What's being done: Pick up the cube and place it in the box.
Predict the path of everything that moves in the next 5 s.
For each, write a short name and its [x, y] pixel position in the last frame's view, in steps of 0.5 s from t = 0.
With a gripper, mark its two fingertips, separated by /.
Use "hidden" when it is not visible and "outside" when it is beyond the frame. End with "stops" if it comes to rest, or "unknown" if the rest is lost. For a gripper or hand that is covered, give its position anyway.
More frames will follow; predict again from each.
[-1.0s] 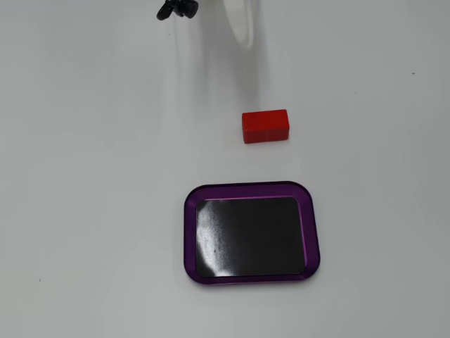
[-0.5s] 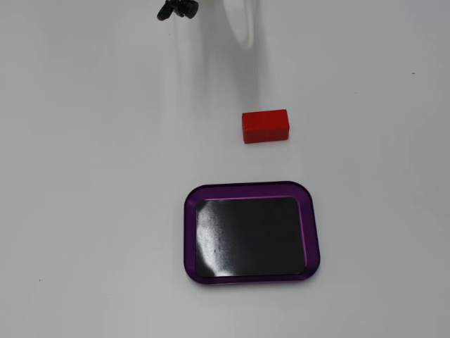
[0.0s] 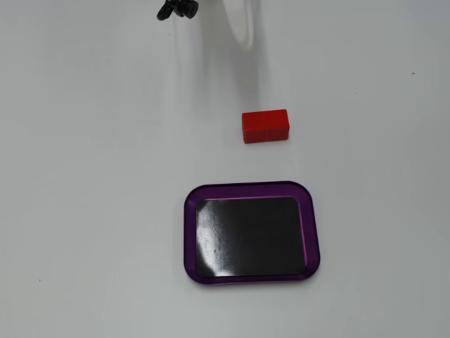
red block: [266, 126] [266, 126] [266, 126] [266, 126] [266, 126] [266, 126] [266, 126] [264, 125] [263, 124] [265, 116] [264, 115]
white robot gripper: [241, 41]/[247, 49] [208, 53]/[216, 58] [208, 98]/[214, 95] [234, 135]/[236, 123] [274, 134]/[271, 115] [254, 142]/[254, 117] [253, 139]/[253, 117] [254, 139]/[253, 119] [254, 139]/[254, 120] [256, 132]/[256, 115] [252, 131]/[253, 118]

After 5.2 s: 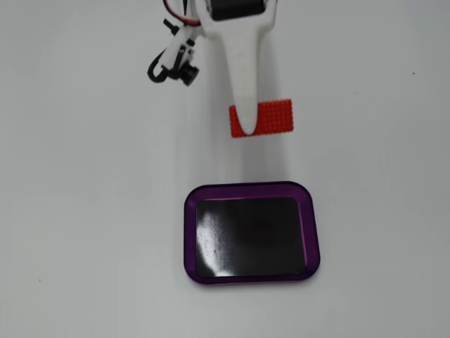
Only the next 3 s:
red block: [262, 118] [262, 198] [258, 232] [256, 249] stops
white robot gripper: [249, 134]/[251, 123] [250, 215]/[250, 196] [253, 205]/[253, 183] [252, 117]/[255, 112] [238, 16]/[245, 30] [235, 37]/[242, 46] [234, 50]/[240, 56]

